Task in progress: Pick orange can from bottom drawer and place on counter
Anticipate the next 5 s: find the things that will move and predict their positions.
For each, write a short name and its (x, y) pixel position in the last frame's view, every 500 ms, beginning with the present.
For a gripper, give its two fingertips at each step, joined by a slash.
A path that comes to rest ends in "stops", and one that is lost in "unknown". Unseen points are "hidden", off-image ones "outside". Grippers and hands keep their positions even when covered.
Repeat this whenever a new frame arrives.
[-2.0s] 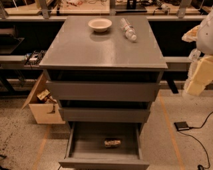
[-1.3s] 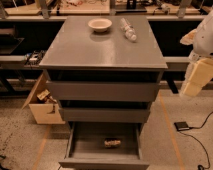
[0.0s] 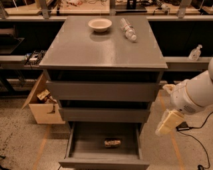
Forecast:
robot gripper: (158, 133)/(163, 87) (156, 134)/(160, 89) (147, 137)/(149, 95) (137, 141)/(141, 104) (130, 145)/(135, 111) (126, 147)/(131, 116) (125, 148)/(130, 117) (124, 150)/(130, 121) (121, 153)/(128, 126) (119, 154)/(127, 128) (117, 154)/(125, 130)

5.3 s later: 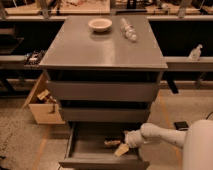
orange can: (112, 143) (112, 143) (112, 143) (112, 143) (112, 143) (112, 143) (111, 143) (111, 143) (114, 143) (117, 144) (119, 145)
robot gripper: (116, 155)/(124, 132) (114, 152)/(124, 130) (114, 150)/(124, 129) (111, 151)/(121, 130) (110, 152)/(119, 132) (110, 152)/(117, 134) (110, 150)/(115, 136) (110, 147)/(114, 138) (113, 149)/(117, 138) (117, 150)/(121, 139) (120, 151)/(122, 139)

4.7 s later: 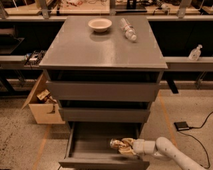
orange can: (119, 145) (121, 144) (124, 142) (133, 144) (137, 141) (139, 132) (141, 117) (144, 111) (147, 104) (149, 97) (151, 86)
robot gripper: (120, 151)/(122, 139) (121, 150)/(123, 139) (125, 149)/(126, 136) (136, 151)/(133, 136) (141, 148)/(137, 132) (143, 139)/(138, 123) (145, 124)/(140, 109) (148, 117)/(143, 102) (151, 111)/(146, 96) (154, 103)/(148, 88) (155, 93)/(148, 77)

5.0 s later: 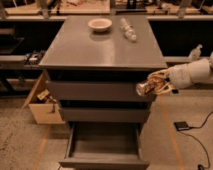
orange can: (151, 86) (150, 77) (147, 68) (142, 55) (135, 47) (128, 43) (125, 43) (125, 45) (124, 46) stops
robot gripper: (155, 93)/(148, 77) (154, 84)/(147, 67) (152, 75)/(144, 57) (147, 63)/(139, 45) (140, 54)/(132, 37) (133, 50)/(126, 33) (129, 50)/(123, 34) (127, 52)/(125, 36) (126, 52)/(125, 38) stops

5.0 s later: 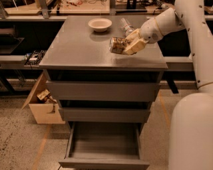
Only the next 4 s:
orange can: (123, 46) (123, 46) (121, 47) (119, 49) (117, 49) (116, 49) stops
robot gripper: (124, 52)/(125, 39) (124, 52)/(125, 39) (122, 53)/(123, 40) (119, 54)/(121, 42) (117, 54)/(120, 42) (116, 55)/(118, 42) (115, 55)/(117, 42) (119, 58)/(122, 38) (126, 57)/(129, 34)

